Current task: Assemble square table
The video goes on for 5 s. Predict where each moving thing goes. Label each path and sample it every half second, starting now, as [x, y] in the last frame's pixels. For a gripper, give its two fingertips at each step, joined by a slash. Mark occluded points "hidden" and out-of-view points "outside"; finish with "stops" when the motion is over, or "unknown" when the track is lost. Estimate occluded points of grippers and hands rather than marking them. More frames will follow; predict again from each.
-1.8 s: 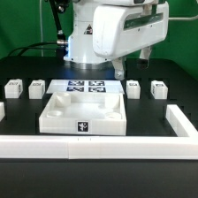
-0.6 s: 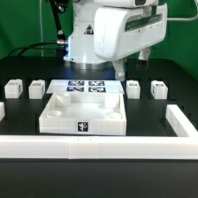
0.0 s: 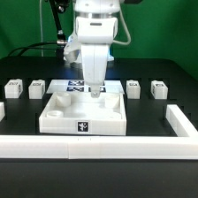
white square tabletop: [84, 113] [84, 113] [84, 113] [83, 114] [83, 114] [91, 117] [123, 122] [136, 124] stops
gripper: [95, 95]/[96, 84] [89, 107]/[90, 96] [89, 104]/[90, 99] [89, 102]/[90, 101] [89, 102]/[90, 101] [97, 105]/[97, 104] [127, 112]/[127, 111] [130, 112]/[129, 111] [130, 116]/[128, 107] [131, 118]/[128, 105] [131, 118]/[128, 105]

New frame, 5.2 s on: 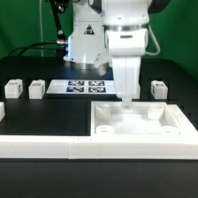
white table leg: [159, 89] [159, 89] [159, 89] [159, 89] [159, 89] [159, 89] [159, 89] [161, 89] [162, 89] [162, 88] [157, 77]
gripper: [127, 105]/[127, 94] [146, 82]/[162, 75] [149, 82]/[173, 77] [161, 80]/[186, 76] [156, 76]/[182, 75] [155, 76]/[180, 76] [152, 86]/[175, 85] [152, 87]/[174, 87] [158, 87]/[168, 87] [158, 87]/[168, 87] [144, 54]/[156, 53]

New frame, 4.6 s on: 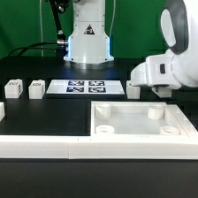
white table leg: [161, 88] [155, 74] [154, 63] [160, 56] [165, 53] [169, 67] [172, 80] [175, 94] [174, 106] [174, 113] [174, 113]
gripper: [158, 86]/[168, 85] [145, 54]/[157, 53] [146, 49]/[159, 46] [145, 42]/[158, 41] [160, 51]/[177, 49] [157, 54]/[173, 52] [166, 72]/[182, 70] [164, 88]/[180, 85] [164, 100]/[180, 98] [163, 107]/[179, 104] [162, 107]/[179, 104]

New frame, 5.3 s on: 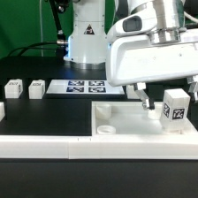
gripper: [154, 108]/[187, 103] [153, 108]/[188, 103] [162, 95]/outside [157, 104]/[195, 98] [155, 108]/[192, 101] [165, 105]/[183, 104] [165, 104]/[183, 106] [168, 103]/[181, 108] [167, 101]/[186, 112] [158, 104]/[196, 109] [157, 108]/[196, 102]

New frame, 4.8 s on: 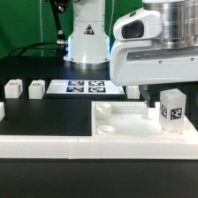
gripper: [156, 106]/[196, 103] [163, 106]/[190, 104] [165, 103]/[183, 106] [169, 103]/[177, 110] [165, 103]/[188, 113] [159, 106]/[196, 110] [156, 112]/[192, 107] [165, 110]/[183, 109] [168, 108]/[182, 113] [175, 107]/[183, 114] [161, 106]/[194, 114]

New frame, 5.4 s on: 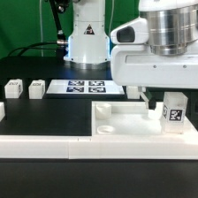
gripper: [158, 108]/[196, 112] [162, 109]/[194, 107] [167, 108]/[185, 110] [171, 107]/[181, 112] [174, 106]/[178, 113] [162, 105]/[190, 116] [154, 108]/[193, 112] [160, 111]/[186, 111] [165, 110]/[182, 112] [170, 109]/[179, 114] [172, 109]/[175, 115]

